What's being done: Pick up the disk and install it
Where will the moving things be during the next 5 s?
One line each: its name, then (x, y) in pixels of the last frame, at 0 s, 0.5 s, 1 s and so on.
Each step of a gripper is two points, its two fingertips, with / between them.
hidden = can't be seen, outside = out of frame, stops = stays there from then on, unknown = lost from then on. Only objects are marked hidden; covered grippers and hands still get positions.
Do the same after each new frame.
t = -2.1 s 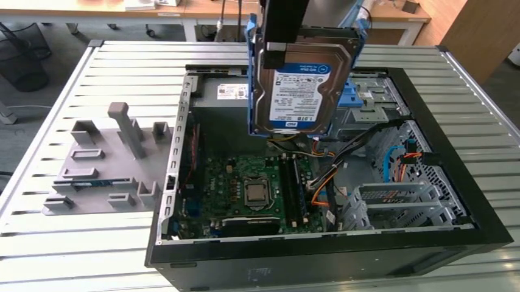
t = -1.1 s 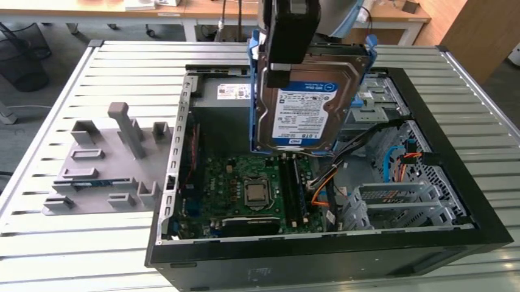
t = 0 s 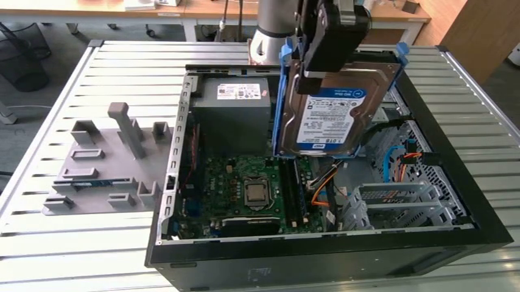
hard disk in blue caddy: (334, 104) (336, 111) (343, 117) (352, 122) (358, 126) (363, 133) (368, 137) (374, 140) (379, 142) (385, 144) (392, 145)
gripper: (303, 74)/(307, 90) (305, 81)/(309, 99) (309, 88)/(313, 106) (322, 92)/(327, 110) (329, 97)/(334, 116) (333, 106)/(338, 125) (343, 109)/(349, 128) (350, 110)/(356, 129) (352, 114)/(358, 133) (356, 116)/(362, 136) (365, 117)/(372, 137)

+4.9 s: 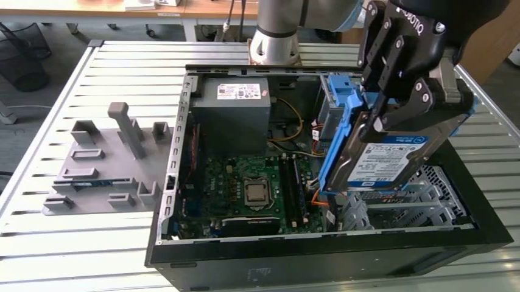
hard disk in blue caddy: (390, 145) (401, 144) (407, 144) (413, 144) (419, 145) (424, 147) (429, 149) (432, 150) (433, 151) stops
gripper: (363, 117)/(370, 137) (374, 118)/(382, 137) (384, 118)/(392, 138) (386, 119)/(394, 138) (394, 119)/(403, 139) (398, 121)/(407, 140) (403, 123)/(413, 142) (409, 124)/(418, 143) (411, 125)/(421, 144) stops

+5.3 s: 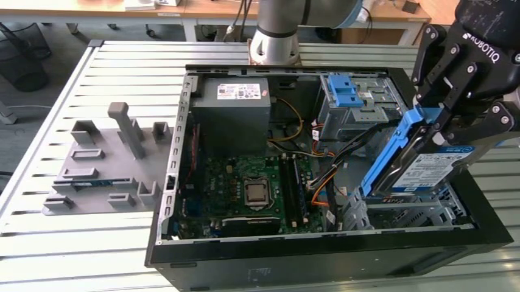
gripper: (413, 129)/(423, 148) (414, 131)/(424, 150) (414, 132)/(424, 151) (414, 132)/(424, 151) (415, 131)/(425, 150) (415, 132)/(426, 151) (414, 133)/(426, 153) (413, 135)/(424, 154) (412, 136)/(423, 156) stops

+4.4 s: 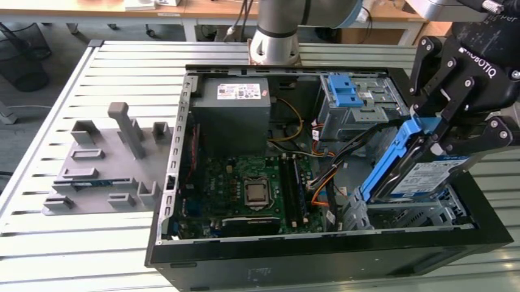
hard disk in blue caddy: (434, 161) (433, 163) (431, 164) (430, 165) (428, 167) (427, 168) (426, 170) (424, 171) (423, 173) (420, 174) (419, 176)
gripper: (411, 138)/(422, 157) (410, 139)/(421, 158) (409, 140)/(420, 159) (408, 142)/(418, 161) (407, 144)/(417, 163) (405, 145)/(415, 164) (404, 147)/(414, 166) (403, 149)/(413, 167) (402, 150)/(411, 169) (400, 152)/(410, 171) (399, 154)/(408, 172)

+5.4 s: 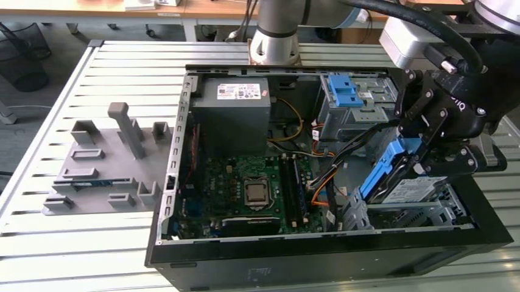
hard disk in blue caddy: (418, 177) (416, 178) (414, 180) (412, 182) (411, 183) (410, 185) (408, 186) (407, 187) (405, 189) (404, 191) (402, 192)
gripper: (398, 155)/(407, 174) (397, 157)/(405, 176) (395, 159)/(404, 177) (394, 161)/(403, 179) (393, 162)/(401, 181) (391, 164)/(400, 182) (390, 166)/(399, 184) (389, 167)/(397, 185) (388, 169)/(396, 187) (386, 171)/(394, 188) (385, 172)/(393, 190)

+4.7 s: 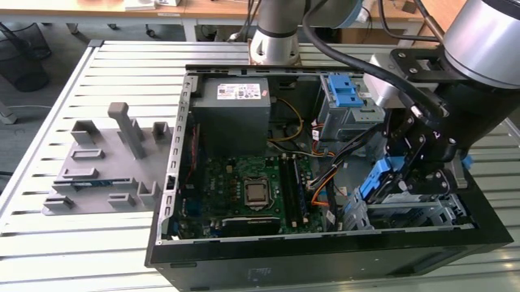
hard disk in blue caddy: (403, 191) (401, 193) (400, 194) (399, 196) (397, 198) (393, 203) (390, 208) (387, 213) stops
gripper: (386, 171)/(394, 189) (385, 173)/(393, 191) (384, 174)/(391, 192) (382, 176)/(390, 194) (381, 178)/(389, 195) (381, 178)/(388, 195) (381, 177)/(389, 196) (380, 175)/(390, 198) (382, 181)/(387, 192) (384, 186)/(385, 187) (385, 186)/(385, 187)

